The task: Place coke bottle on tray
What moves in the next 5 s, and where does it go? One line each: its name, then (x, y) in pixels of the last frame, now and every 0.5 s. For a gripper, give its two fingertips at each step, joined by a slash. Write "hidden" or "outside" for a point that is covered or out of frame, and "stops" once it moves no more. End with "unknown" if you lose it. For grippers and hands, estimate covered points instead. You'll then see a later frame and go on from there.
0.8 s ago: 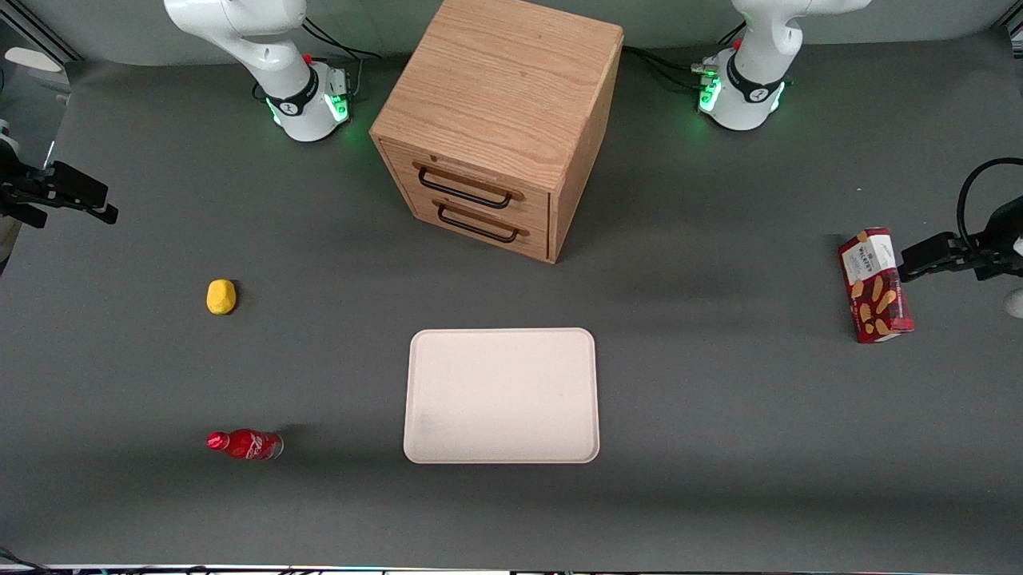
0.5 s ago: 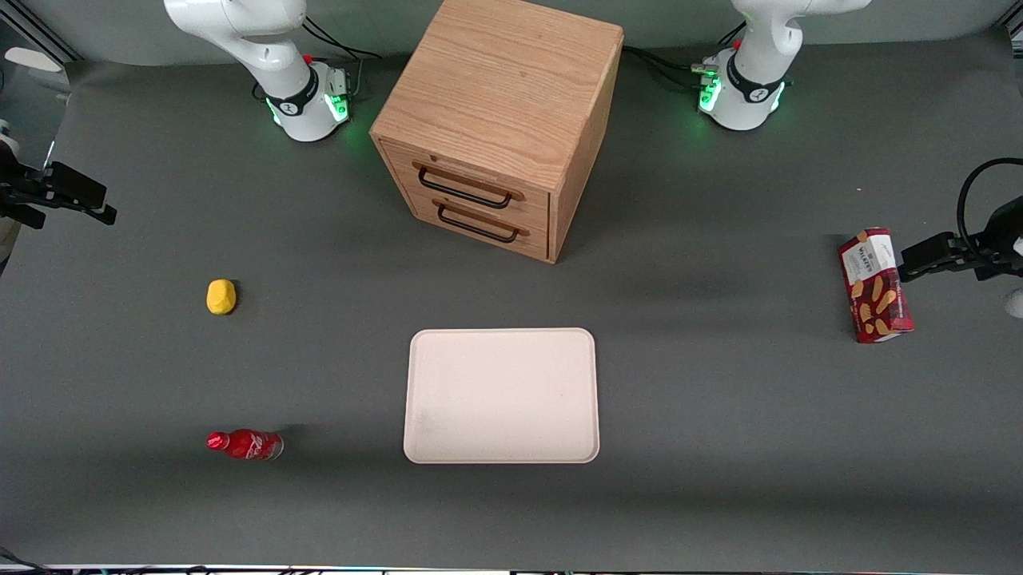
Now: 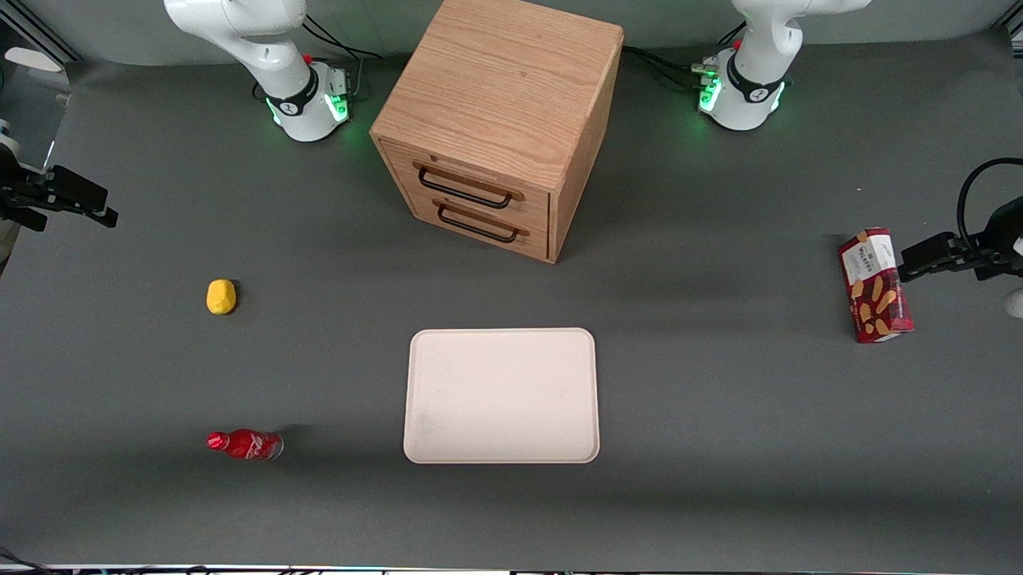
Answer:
red coke bottle: (246, 444) (246, 444) (246, 444) (246, 444) (246, 444) (246, 444) (246, 444) (246, 444) (245, 441) (242, 429) (218, 405)
gripper: (49, 226)/(113, 222) (42, 235)/(107, 232) (52, 324)/(118, 320) (73, 398)/(138, 391) (67, 407)/(132, 401) (133, 439)/(190, 432) (166, 446)/(218, 439) (189, 450)/(238, 444) (200, 451)/(244, 445) (215, 449)/(231, 447) (185, 412)/(203, 410)

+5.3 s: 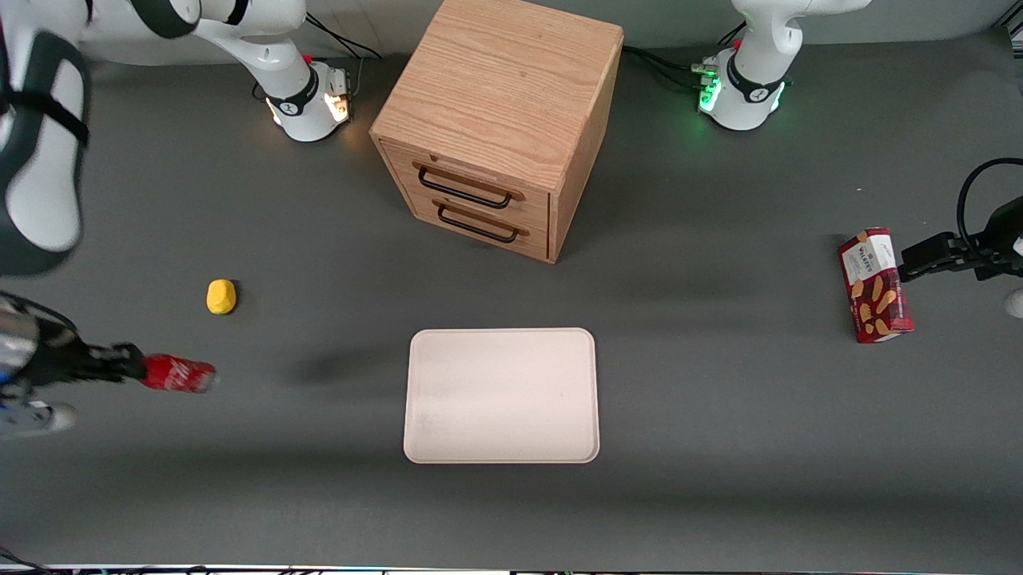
red coke bottle: (171, 372) (156, 344) (305, 340) (409, 346) (419, 377) (424, 399) stops
gripper: (124, 374)/(144, 372) (99, 341)/(121, 338) (261, 338)/(280, 339) (374, 337)/(391, 342) (383, 387)/(399, 392) (398, 398)/(413, 402) (401, 398)/(421, 403) (332, 353)/(386, 368) (182, 240)/(251, 245) (61, 166)/(134, 161) (42, 209)/(105, 204)

